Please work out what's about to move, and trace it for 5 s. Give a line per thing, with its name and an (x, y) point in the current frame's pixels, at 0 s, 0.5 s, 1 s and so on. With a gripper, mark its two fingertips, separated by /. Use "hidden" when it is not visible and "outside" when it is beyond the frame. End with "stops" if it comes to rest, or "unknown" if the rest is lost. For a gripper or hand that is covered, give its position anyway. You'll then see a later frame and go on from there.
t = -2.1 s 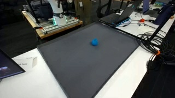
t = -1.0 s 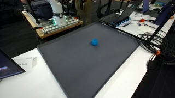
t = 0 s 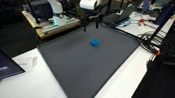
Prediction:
gripper: (85, 31)/(96, 29) (87, 35)/(98, 32) (86, 37)/(97, 35) (88, 38)/(98, 37) (89, 39)/(99, 38) (90, 37)/(100, 35) (93, 38)/(102, 35) (94, 38)/(102, 35) (99, 36)/(106, 33) (104, 36)/(109, 33) (105, 35)/(109, 32)

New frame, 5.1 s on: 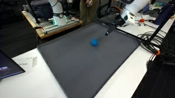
gripper: (106, 35)/(109, 32) (106, 33)/(109, 31) (108, 33)/(109, 30) (111, 32)/(111, 29) (108, 30)/(107, 27) (102, 28)/(100, 25) (101, 27)/(100, 24) (100, 22)/(100, 20) (96, 19)/(98, 16) (92, 19)/(97, 16) (91, 20)/(96, 17)

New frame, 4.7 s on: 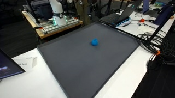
gripper: (91, 19)/(96, 16) (91, 20)/(96, 17) (89, 21)/(96, 18) (88, 24)/(96, 20) (89, 29)/(97, 27) (90, 33)/(97, 31) (91, 38)/(98, 34) (91, 40)/(97, 37) (92, 41)/(95, 40) (93, 41)/(94, 41) (91, 40)/(94, 39)

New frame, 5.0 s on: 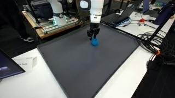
gripper: (91, 40)/(94, 39) (88, 32)/(95, 29) (87, 26)/(93, 24) (88, 21)/(95, 20) (93, 23)/(100, 22) (94, 27)/(101, 26) (95, 33)/(104, 32) (93, 36)/(102, 34) (89, 38)/(99, 36) (88, 35)/(99, 35) (87, 35)/(98, 35)

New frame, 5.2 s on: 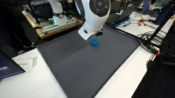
gripper: (85, 35)/(96, 36) (83, 37)/(93, 39) (82, 36)/(90, 38) (80, 33)/(88, 36) (83, 32)/(92, 34) (82, 34)/(92, 34) (85, 30)/(96, 30) (90, 26)/(100, 25) (91, 26)/(99, 26) (94, 22)/(99, 22) (99, 23)/(101, 22)

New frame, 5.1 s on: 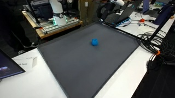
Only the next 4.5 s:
gripper: (100, 24)/(102, 23) (104, 26)/(106, 25) (106, 29)/(106, 28) (106, 28)/(107, 27) (96, 23)/(103, 21) (90, 21)/(99, 18) (88, 21)/(97, 18) (86, 29)/(95, 26) (85, 35)/(94, 32) (88, 40)/(95, 37)

